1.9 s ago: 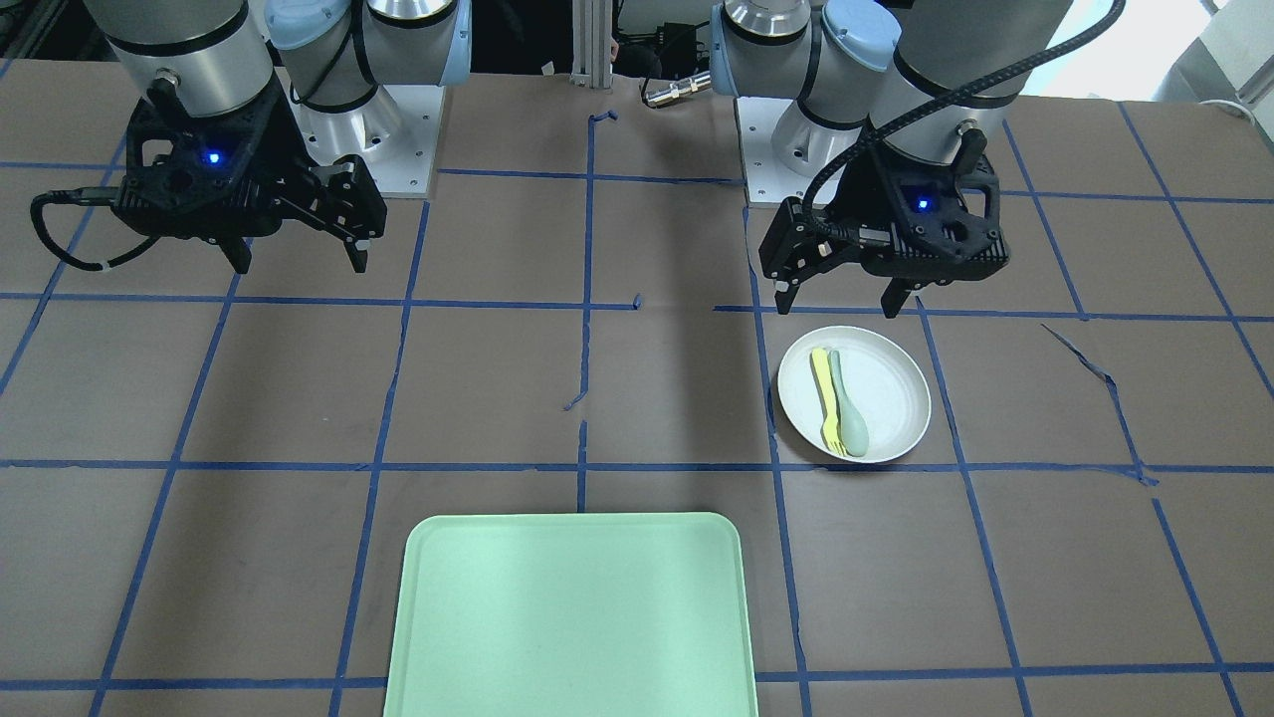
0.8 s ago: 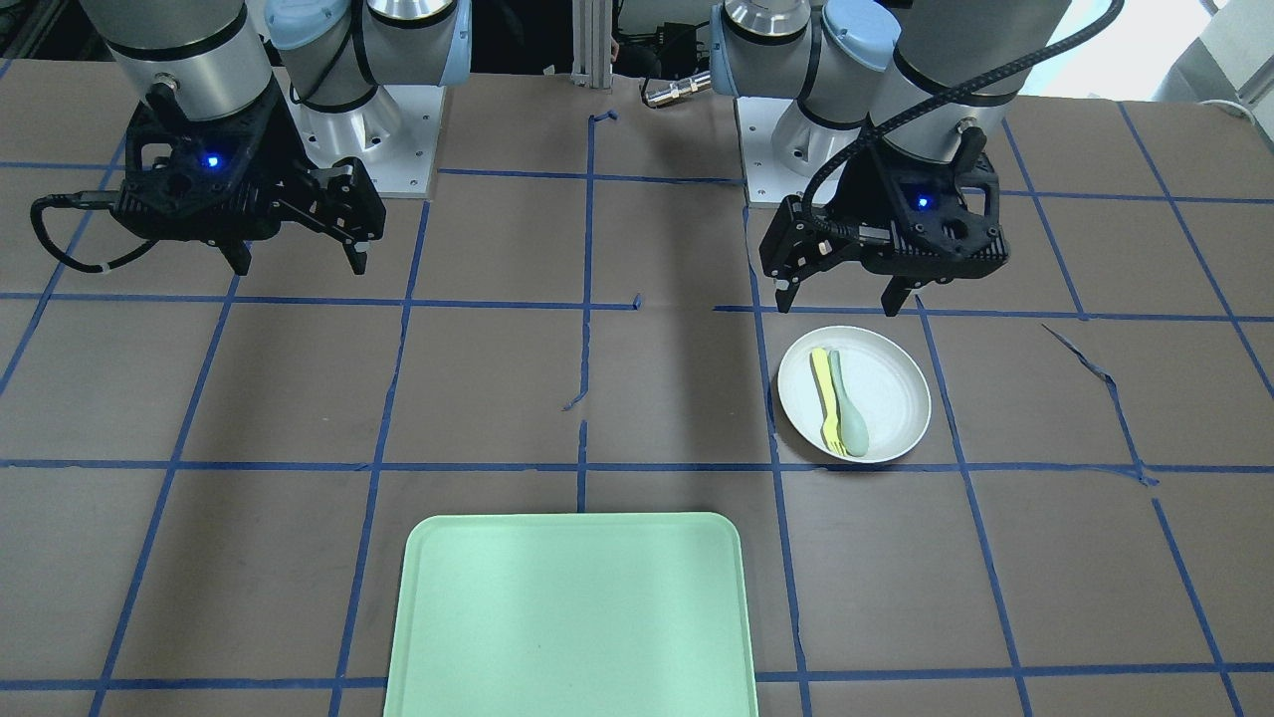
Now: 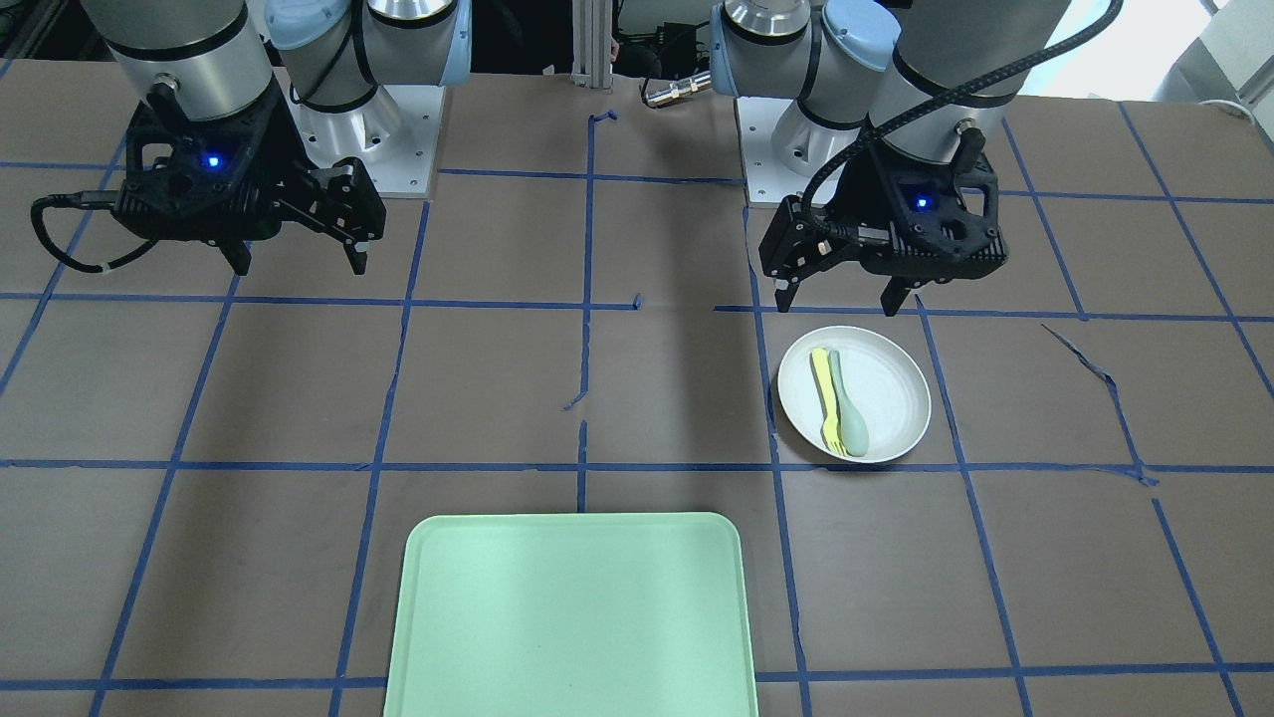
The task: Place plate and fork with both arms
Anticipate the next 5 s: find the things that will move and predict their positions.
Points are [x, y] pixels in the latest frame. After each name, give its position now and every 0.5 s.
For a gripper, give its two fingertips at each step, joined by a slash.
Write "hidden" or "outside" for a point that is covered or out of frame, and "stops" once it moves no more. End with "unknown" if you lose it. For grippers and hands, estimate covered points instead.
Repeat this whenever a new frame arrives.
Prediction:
white round plate: [854, 394] [854, 394] [854, 394] [854, 394] [854, 394] [854, 394] [839, 420] [810, 470] [779, 520] [692, 569] [605, 618]
yellow fork: [826, 400] [826, 400] [826, 400] [826, 400] [826, 400] [826, 400] [812, 426] [785, 476] [755, 526] [669, 580] [582, 634]
pale green spoon: [848, 404] [848, 404] [848, 404] [848, 404] [848, 404] [848, 404] [835, 428] [809, 475] [781, 522] [697, 574] [613, 627]
robot's left gripper: [881, 308]/[784, 305] [881, 308]/[784, 305] [883, 307]/[786, 304] [949, 343]/[864, 338] [979, 389]/[913, 384] [951, 401]/[908, 398] [929, 406]/[921, 405] [931, 431]/[928, 431] [856, 531]/[854, 530] [705, 652]/[702, 652] [656, 663]/[652, 662]

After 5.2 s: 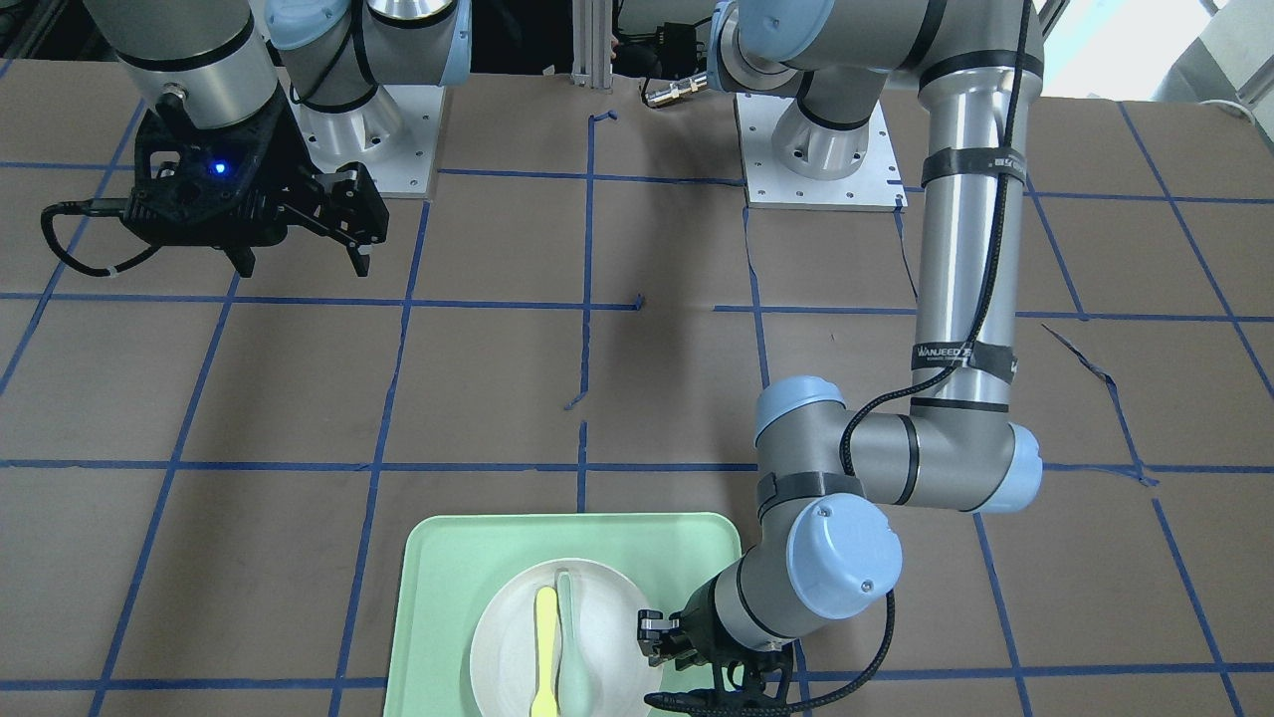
robot's left gripper: [676, 660]/[656, 657] [837, 578]/[761, 569] [886, 380]/[789, 372] [853, 290]/[758, 283] [853, 294]/[757, 288] stops
robot's right gripper: [361, 270]/[255, 269] [362, 270]/[256, 270] [361, 269]/[255, 269] [360, 298]/[252, 298] [455, 486]/[350, 492] [542, 595]/[455, 605] [549, 620]/[498, 631] [561, 637]/[521, 644] [560, 642]/[522, 649] [554, 642]/[527, 647] [546, 643]/[528, 646]

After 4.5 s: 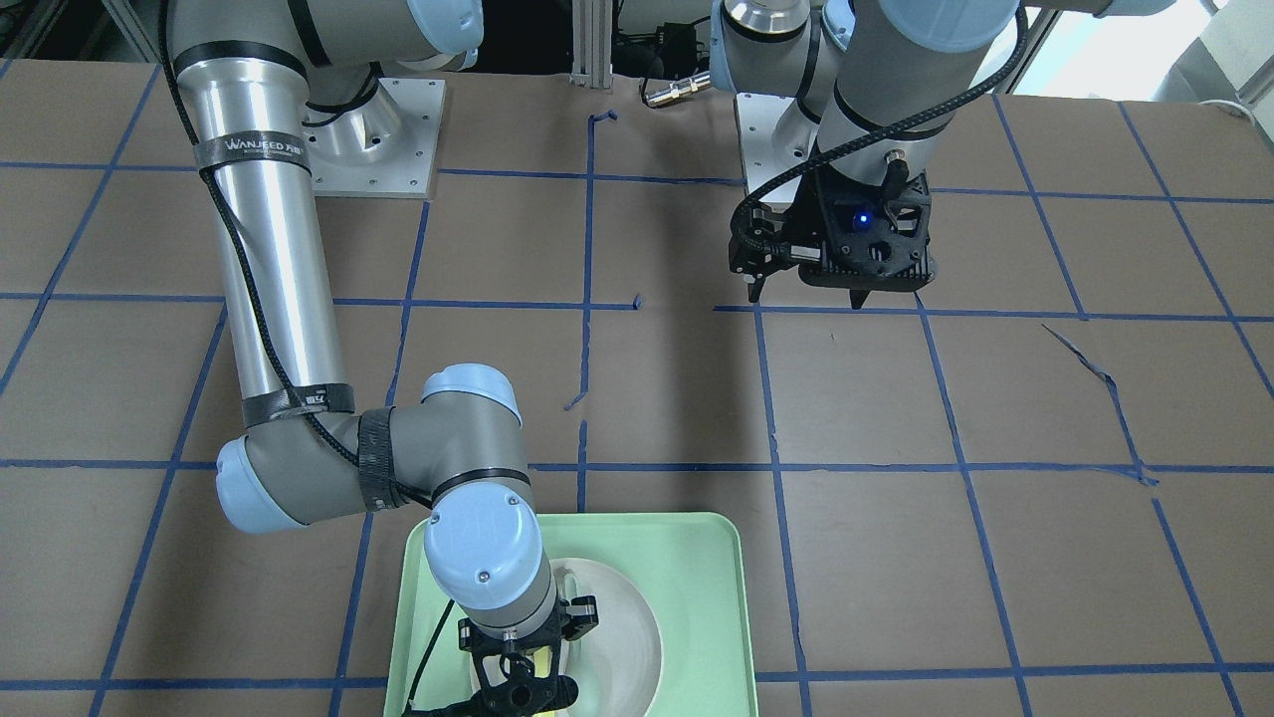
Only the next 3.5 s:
yellow fork: [545, 657] [519, 663] [482, 658] [437, 648] stops
robot's right gripper: [553, 643]/[528, 647] [544, 644]/[526, 646] [474, 630]/[455, 631] [451, 621]/[433, 623] [449, 621]/[425, 623] [419, 512]/[325, 519] [370, 323]/[258, 324] [391, 271]/[282, 274]

